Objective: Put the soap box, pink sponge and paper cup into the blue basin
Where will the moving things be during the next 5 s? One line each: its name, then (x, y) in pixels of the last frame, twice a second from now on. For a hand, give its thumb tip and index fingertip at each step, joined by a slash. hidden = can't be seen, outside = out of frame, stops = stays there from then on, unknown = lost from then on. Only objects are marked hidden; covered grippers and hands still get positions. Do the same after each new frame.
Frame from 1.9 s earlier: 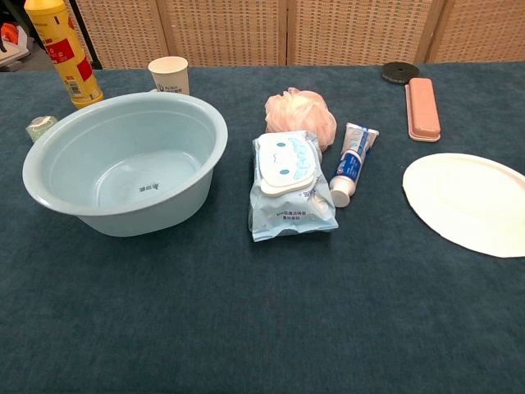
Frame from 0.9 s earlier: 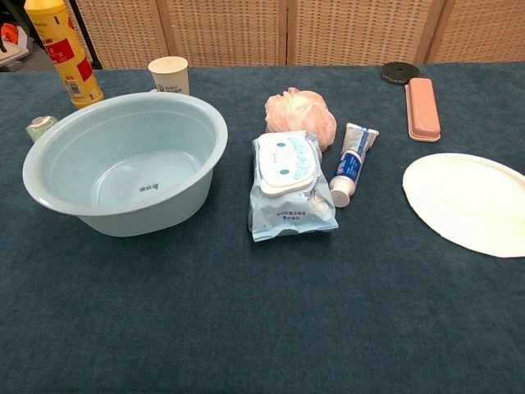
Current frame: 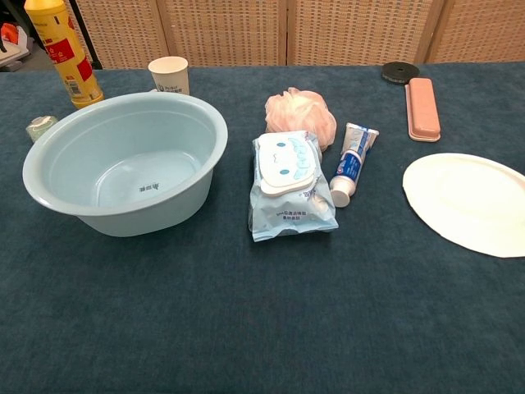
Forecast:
green and white soap box: (44, 131) (44, 131) (44, 131) (44, 131) (44, 131) (44, 131) (44, 131) (44, 131) (45, 130) (44, 129) (53, 104)
left robot hand: outside (16, 67)/(29, 0) (64, 56)/(91, 5) (59, 85)/(97, 33) (4, 120)/(48, 71) (1, 135)/(41, 87) (15, 149)/(55, 103) (25, 155)/(67, 113) (29, 148)/(64, 114) (31, 146)/(62, 117) (42, 122)/(73, 92)

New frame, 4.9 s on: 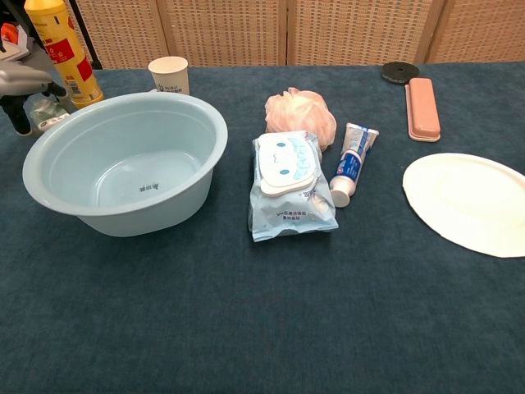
green and white soap box: (50, 117) (66, 52) (112, 55) (118, 172) (115, 199) stops
left robot hand: (39, 135)/(70, 103) (54, 72)/(85, 45) (97, 77)/(133, 48) (96, 103)/(146, 54) (47, 100)/(93, 32) (15, 82)/(40, 9) outside outside outside outside (19, 89)/(0, 21)
right robot hand: outside outside outside outside outside outside (457, 130)/(413, 42) (376, 134)/(332, 59) (288, 141)/(244, 80) (301, 134)/(265, 85) (317, 138)/(291, 97)

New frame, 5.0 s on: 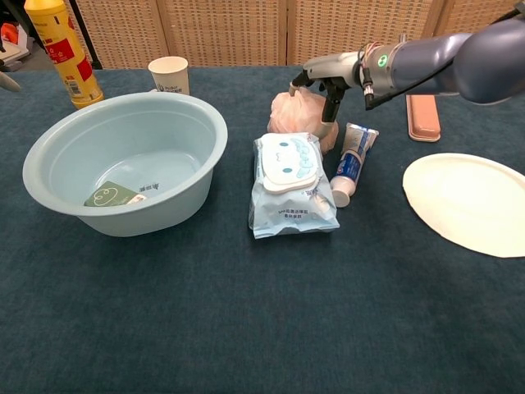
pink mesh sponge: (303, 121) (308, 131) (313, 103) (297, 61) (224, 56) (175, 80) (121, 149) (117, 145) stops
light blue wet wipes pack: (292, 185) (288, 196) stops
left robot hand: (19, 89)/(0, 21) (22, 87)/(0, 21) (21, 85)/(0, 21) (26, 94)/(0, 25) (16, 81)/(0, 16) (11, 77)/(0, 12) (11, 74)/(0, 10) (8, 71)/(0, 8) outside outside (24, 61)/(16, 0)
right robot hand: (317, 138)/(291, 97) (318, 158)/(295, 115) (317, 128)/(294, 84) (303, 85)/(277, 37) (233, 88)/(203, 25) (187, 110)/(156, 39) (221, 103)/(179, 39) (367, 76)/(330, 10) outside outside outside

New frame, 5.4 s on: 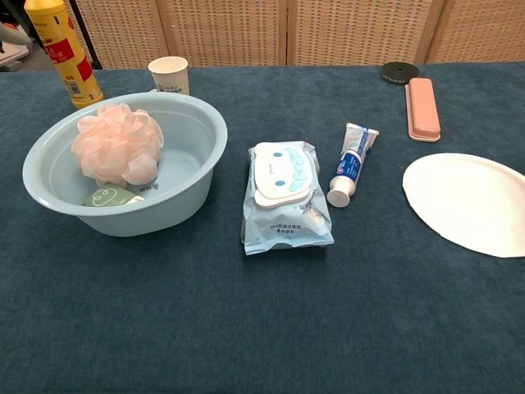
white paper cup: (171, 80) (171, 80) (171, 80) (171, 80) (171, 80) (171, 80) (171, 80) (170, 80) (166, 80) (167, 83) (171, 65)
left robot hand: (30, 41)/(33, 0) (78, 27)/(97, 0) (120, 53)/(143, 22) (143, 74)/(163, 43) (146, 80)/(162, 52) (148, 85)/(161, 61) (152, 92)/(163, 71) (156, 90)/(165, 73) (150, 89)/(156, 79) (152, 83)/(157, 73) (156, 52)/(161, 44)

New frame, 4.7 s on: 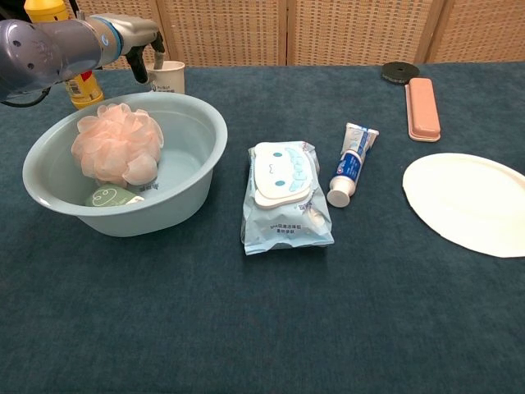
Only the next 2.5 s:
white paper cup: (167, 84) (174, 52) (182, 22) (143, 52) (153, 126) (171, 167)
left robot hand: (153, 79)/(157, 70) (158, 34)/(164, 26) (155, 5)/(164, 3) (108, 28)/(118, 18) (78, 67)/(105, 30) (30, 91)/(61, 24)

